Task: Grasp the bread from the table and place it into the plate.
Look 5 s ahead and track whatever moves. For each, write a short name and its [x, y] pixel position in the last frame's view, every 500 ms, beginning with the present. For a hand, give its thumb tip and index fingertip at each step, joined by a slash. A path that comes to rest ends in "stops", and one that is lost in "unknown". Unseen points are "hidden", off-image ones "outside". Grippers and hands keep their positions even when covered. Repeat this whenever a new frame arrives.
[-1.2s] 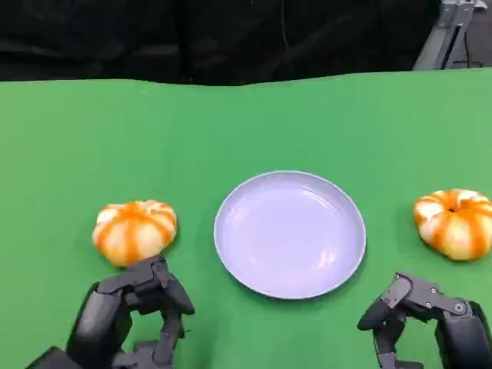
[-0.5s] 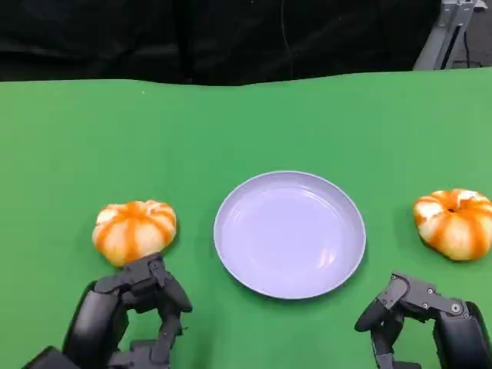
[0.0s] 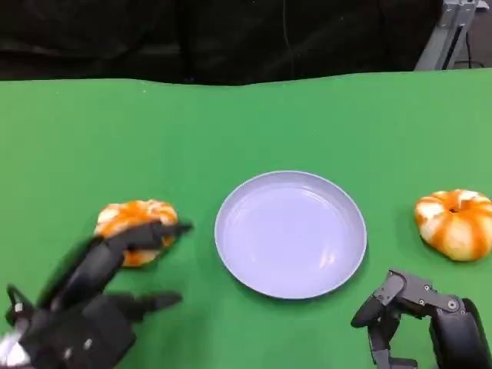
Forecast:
orange striped bread: [135, 233] [135, 233] [135, 233] [135, 233] [135, 233] [135, 233] [135, 233] [135, 231] [143, 222] [183, 192] [236, 193]
left robot hand: [181, 297]/[193, 226] [163, 249]/[174, 166] [160, 250]/[172, 177] [159, 253]/[169, 193] [159, 254]/[168, 201] [159, 256]/[168, 205] [159, 258]/[168, 208] [162, 256]/[170, 215] [173, 245]/[181, 216] [213, 215]/[224, 188] [264, 220]/[278, 192]

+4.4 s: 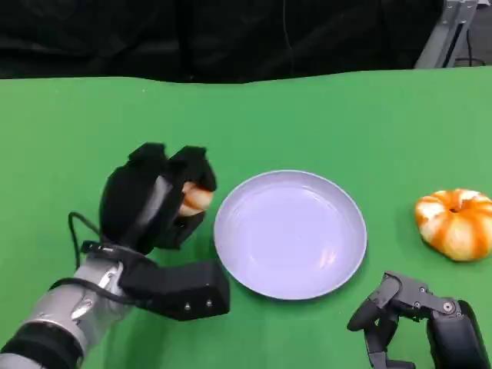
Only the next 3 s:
orange striped bread: [173, 191] [225, 193] [262, 200] [274, 217] [287, 233] [288, 237] [286, 237]
left robot hand: [203, 214]/[213, 188] [253, 219]/[267, 191] [282, 227]/[299, 189] [278, 239]/[298, 178] [274, 251]/[298, 166] [235, 281]/[254, 215] [186, 316]/[199, 280]

